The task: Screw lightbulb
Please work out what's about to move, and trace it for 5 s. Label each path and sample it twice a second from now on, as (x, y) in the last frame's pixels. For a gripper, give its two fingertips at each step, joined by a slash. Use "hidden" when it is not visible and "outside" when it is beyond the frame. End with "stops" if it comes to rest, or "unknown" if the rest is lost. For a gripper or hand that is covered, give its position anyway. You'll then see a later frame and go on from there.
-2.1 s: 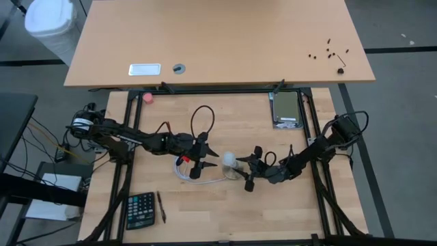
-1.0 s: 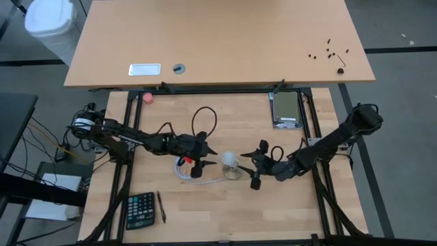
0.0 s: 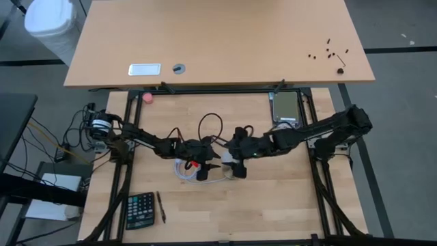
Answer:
robot's left gripper: (222, 158)/(221, 166) (218, 159)/(218, 168) (204, 151)/(204, 159) (199, 145)/(200, 153) stops
robot's right gripper: (223, 164)/(224, 147) (222, 165)/(222, 146) (222, 165)/(221, 147) (223, 167)/(222, 149) (223, 166)/(222, 149) (223, 166)/(221, 149) (227, 166)/(226, 149) (229, 166)/(228, 153) (232, 168)/(231, 154) stops

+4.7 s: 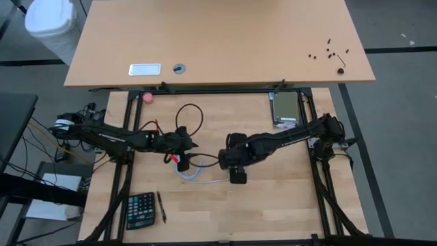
robot's left gripper: (198, 146)/(199, 155) (198, 148)/(199, 156) (207, 153)/(207, 161) (223, 164)/(222, 172) (236, 168)/(235, 176) (236, 165)/(237, 173) (236, 164)/(236, 179) (240, 165)/(241, 180) (241, 166)/(242, 180) (241, 162)/(243, 175) (240, 165)/(241, 174)
robot's right gripper: (232, 169)/(232, 154) (235, 167)/(236, 152) (235, 170)/(237, 155) (236, 169)/(237, 155) (236, 171)/(237, 156) stops

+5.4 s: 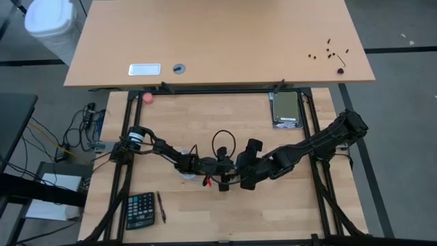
robot's right gripper: (238, 170)/(240, 155) (238, 173)/(241, 159) (236, 172)/(241, 159) (233, 172)/(237, 158) (234, 172)/(237, 156) (238, 168)/(240, 151) (256, 170)/(260, 155) (246, 176)/(249, 163) (240, 176)/(243, 163) (238, 175)/(242, 162) (238, 178)/(239, 167)

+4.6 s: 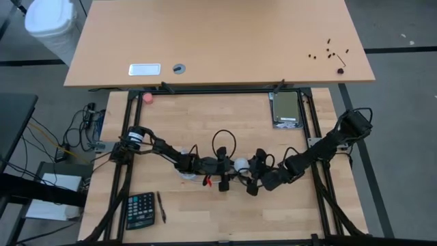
white lightbulb: (241, 165) (241, 171) (240, 178) (239, 181) (239, 182) (239, 182) (239, 182) (239, 182) (240, 181) stops
round lamp socket with white cord: (238, 173) (238, 178) (237, 184) (237, 188) (237, 189) (237, 189) (237, 189) (237, 189) stops
robot's left gripper: (240, 165)/(241, 174) (240, 170)/(240, 179) (240, 179)/(238, 188) (239, 183)/(237, 191) (240, 182)/(237, 191) (240, 182)/(237, 191) stops
robot's right gripper: (237, 175)/(241, 163) (238, 180)/(239, 168) (242, 188)/(238, 176) (247, 184)/(242, 172) (248, 184)/(243, 172) (246, 184)/(241, 173) (243, 188)/(237, 177) (239, 190)/(233, 179) (238, 188)/(233, 178) stops

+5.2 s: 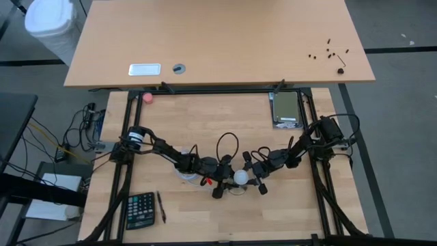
white lightbulb: (240, 178) (239, 175) (238, 171) (239, 167) (237, 165) (238, 165) (238, 163) (239, 164) (239, 167) stops
round lamp socket with white cord: (237, 185) (238, 182) (237, 178) (238, 174) (237, 174) (237, 173) (237, 172) (237, 172) (238, 175) stops
robot's left gripper: (240, 179)/(239, 187) (240, 173)/(240, 181) (239, 167)/(240, 175) (239, 164)/(240, 172) (238, 163)/(240, 171) (238, 162)/(240, 170) (238, 162)/(241, 170) (239, 166)/(241, 175) (239, 167)/(240, 176) (239, 170)/(240, 179) (240, 172)/(240, 180)
robot's right gripper: (237, 185)/(234, 177) (236, 182)/(233, 174) (235, 177)/(234, 170) (234, 173)/(235, 166) (232, 171)/(235, 164) (232, 169)/(236, 162) (233, 176)/(239, 162) (247, 172)/(249, 158) (247, 172)/(247, 158) (245, 169)/(247, 156) (247, 174)/(247, 161)

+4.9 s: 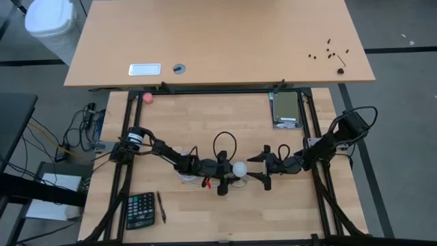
white lightbulb: (240, 169) (239, 171) (239, 173) (239, 175) (239, 176) stops
round lamp socket with white cord: (238, 178) (238, 179) (238, 181) (238, 183) stops
robot's right gripper: (246, 173)/(247, 160) (248, 178)/(247, 165) (248, 180)/(247, 166) (246, 188)/(242, 172) (244, 187)/(240, 170) (243, 189)/(238, 172) (244, 192)/(239, 177) (247, 197)/(242, 183) (246, 194)/(243, 179) (242, 187)/(240, 172) (244, 192)/(240, 178)

